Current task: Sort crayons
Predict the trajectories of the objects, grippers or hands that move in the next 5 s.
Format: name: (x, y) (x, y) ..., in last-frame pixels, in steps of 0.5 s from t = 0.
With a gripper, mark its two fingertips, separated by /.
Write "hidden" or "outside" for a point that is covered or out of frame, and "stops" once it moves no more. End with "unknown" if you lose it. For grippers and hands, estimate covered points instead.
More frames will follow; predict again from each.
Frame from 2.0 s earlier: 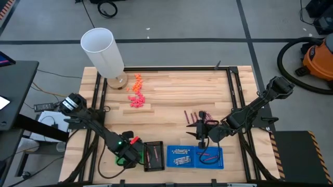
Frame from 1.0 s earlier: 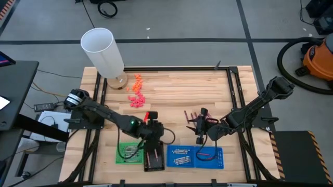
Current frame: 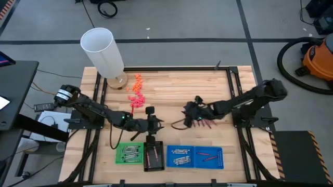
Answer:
robot's left gripper: (164, 121)/(164, 126) (162, 118)/(163, 122) (161, 122)/(161, 126) (155, 122)/(155, 127) (157, 122)/(158, 128) (161, 125)/(161, 132) (165, 125)/(165, 132) (165, 126)/(165, 133) (165, 125)/(165, 133) (164, 122)/(164, 129) (162, 114)/(163, 121)
robot's right gripper: (182, 112)/(184, 108) (183, 114)/(185, 111) (186, 117)/(188, 114) (184, 120)/(184, 119) (174, 124)/(174, 123) (176, 140)/(176, 139) (191, 155)/(191, 154) (208, 155)/(208, 153) (202, 147)/(202, 143) (193, 126)/(194, 122) (190, 120)/(191, 117)

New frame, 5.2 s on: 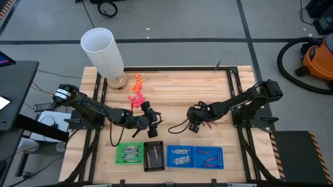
robot's left gripper: (161, 114)/(163, 120) (161, 114)/(163, 120) (162, 117)/(163, 123) (162, 117)/(163, 123) (161, 117)/(163, 124) (161, 117)/(163, 124) (165, 121)/(165, 129) (163, 122)/(163, 130) (163, 126)/(162, 135) (160, 129)/(159, 138) (158, 128)/(157, 137)
robot's right gripper: (190, 119)/(192, 116) (191, 119)/(192, 116) (191, 120)/(191, 118) (185, 123)/(185, 122) (185, 139)/(185, 139) (206, 152)/(206, 151) (209, 156)/(209, 153) (199, 125)/(201, 122) (198, 116)/(200, 113) (195, 116)/(196, 114) (190, 117)/(190, 117)

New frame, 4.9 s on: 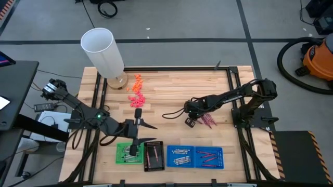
pink crayon: (197, 119) (197, 119) (197, 119) hidden hidden hidden hidden (206, 159) stops
robot's left gripper: (157, 129)/(156, 138) (158, 128)/(157, 137) (158, 128)/(157, 137) (158, 128)/(157, 137) (158, 128)/(157, 137) (158, 123)/(158, 131) (159, 118)/(160, 127) (161, 122)/(160, 131) stops
robot's right gripper: (190, 117)/(191, 117) (190, 118)/(190, 118) (192, 119)/(194, 116) (196, 122)/(197, 118) (195, 122)/(195, 121) (195, 135)/(195, 134) (209, 155)/(209, 153) (207, 145)/(208, 142) (208, 121)/(209, 118) (216, 124)/(219, 120) (216, 125)/(218, 122)

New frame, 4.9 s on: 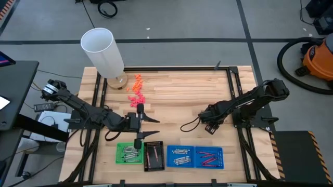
pink crayon: hidden hidden hidden (186, 122) (185, 122) (184, 121) (184, 120) (183, 118) (183, 118) (177, 131) (166, 143)
robot's left gripper: (160, 122)/(160, 131) (157, 119)/(157, 128) (164, 120)/(164, 128) (174, 117)/(174, 125) (178, 115)/(179, 122) (181, 114)/(182, 121) (182, 112)/(183, 120) (182, 115)/(183, 118) (182, 117)/(182, 118) (180, 127)/(180, 128) (169, 143)/(169, 143)
robot's right gripper: (216, 126)/(218, 122) (216, 124)/(217, 123) (206, 123)/(207, 122) (189, 123)/(189, 122) (184, 123)/(185, 121) (183, 122)/(184, 120) (183, 120)/(183, 119) (183, 120)/(183, 118) (182, 121)/(183, 118) (185, 126)/(186, 121) (188, 127)/(189, 122)

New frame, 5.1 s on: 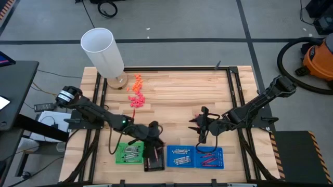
pink crayon: (163, 145) (151, 155) (154, 156) (157, 156) stops
robot's left gripper: (165, 145)/(165, 145) (155, 154)/(154, 156) (155, 153)/(153, 155) (157, 152)/(155, 154) (159, 151)/(156, 155) (160, 148)/(157, 154) (160, 147)/(157, 153) (161, 147)/(158, 153) (163, 145)/(161, 151) stops
robot's right gripper: (189, 127)/(189, 122) (188, 125)/(189, 120) (189, 126)/(189, 120) (192, 124)/(194, 119) (199, 120)/(201, 116) (202, 118)/(204, 115) (202, 119)/(204, 116) (203, 119)/(203, 118) (202, 118)/(203, 117) (195, 132)/(195, 131) (200, 149)/(200, 149)

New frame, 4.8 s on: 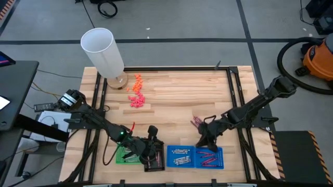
pink crayon: hidden hidden (184, 130) (181, 124) (181, 121) (183, 122) (185, 123) (178, 129) (164, 142) (156, 156) (153, 157)
robot's left gripper: (164, 143)/(162, 150) (166, 138)/(165, 145) (176, 124)/(176, 131) (180, 119)/(180, 126) (182, 116)/(183, 124) (186, 117)/(186, 122) (186, 120)/(186, 121) (181, 130)/(181, 131) (165, 150)/(164, 151) (158, 157)/(158, 158) (156, 154)/(154, 155)
robot's right gripper: (198, 146)/(198, 145) (191, 142)/(191, 141) (184, 131)/(184, 130) (181, 124)/(181, 123) (180, 122)/(180, 121) (178, 121)/(178, 120) (178, 121)/(178, 118) (181, 125)/(181, 120) (188, 132)/(188, 126) stops

